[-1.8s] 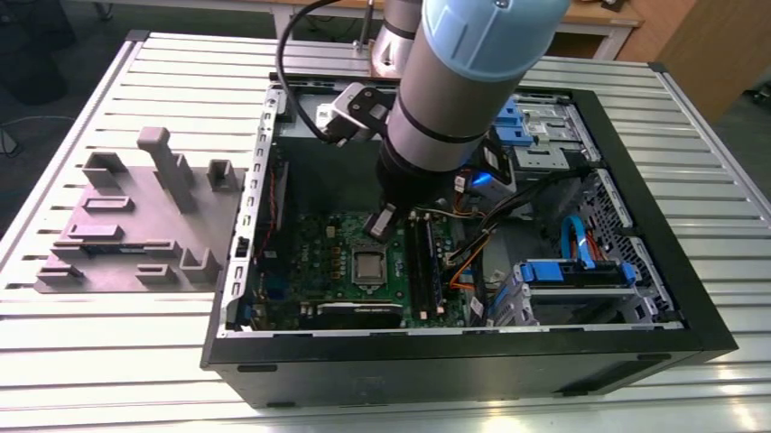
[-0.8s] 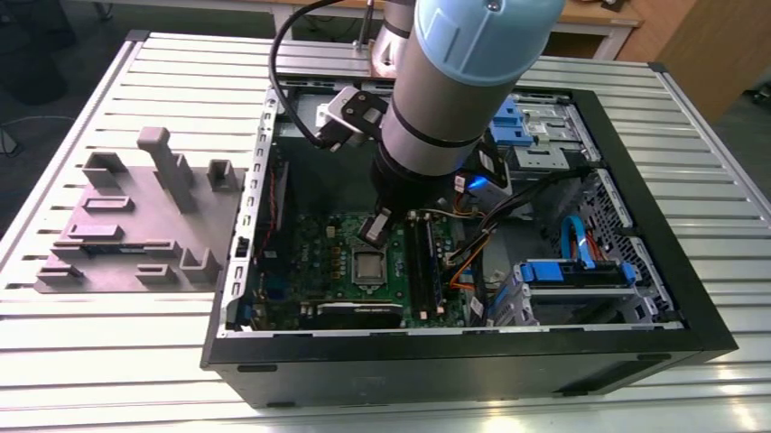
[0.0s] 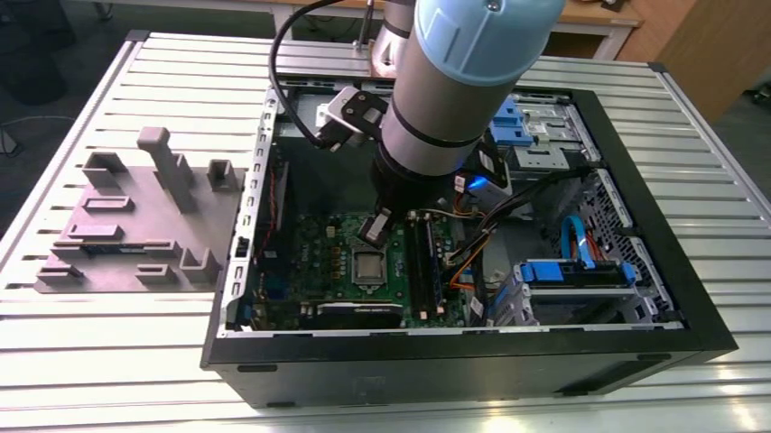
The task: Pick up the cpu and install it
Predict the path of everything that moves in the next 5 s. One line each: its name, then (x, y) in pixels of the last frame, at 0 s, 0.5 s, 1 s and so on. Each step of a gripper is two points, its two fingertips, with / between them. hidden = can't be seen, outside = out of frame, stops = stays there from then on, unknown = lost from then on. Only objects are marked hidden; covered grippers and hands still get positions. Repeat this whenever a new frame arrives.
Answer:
gripper: (388, 234)/(388, 235) (390, 234)/(390, 234) (400, 232)/(400, 232) (405, 228)/(405, 228) (413, 223)/(413, 223) (415, 218)/(415, 218) (414, 213)/(414, 213) (410, 212)/(410, 212) (407, 212)/(407, 212) (407, 216)/(407, 216) (405, 217)/(405, 218)

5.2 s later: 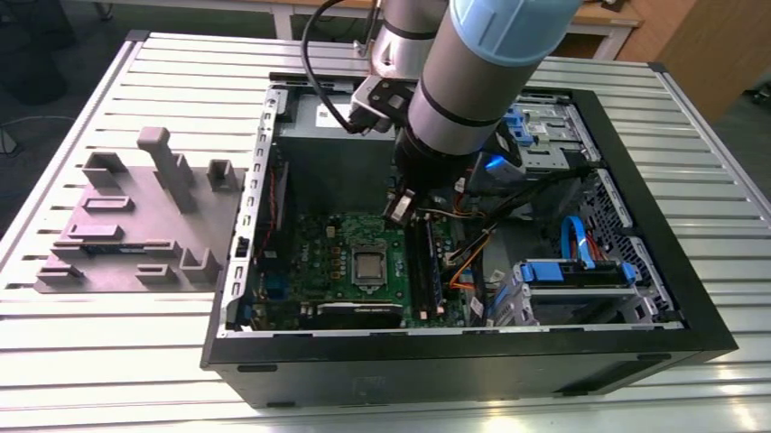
gripper: (403, 218)/(403, 218) (403, 223)/(403, 223) (403, 226)/(403, 226) (401, 227)/(401, 227) (400, 228)/(400, 228) (399, 229)/(399, 229) stops

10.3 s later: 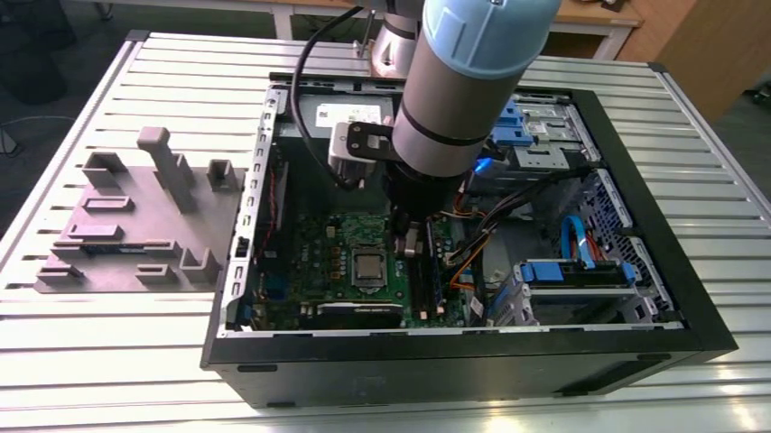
gripper: (398, 249)/(398, 249) (399, 250)/(399, 250) (399, 252)/(399, 252) (399, 255)/(399, 255) (400, 258)/(400, 259) (399, 261)/(399, 261) (400, 265)/(400, 265) (400, 268)/(400, 268) (400, 271)/(400, 271) stops

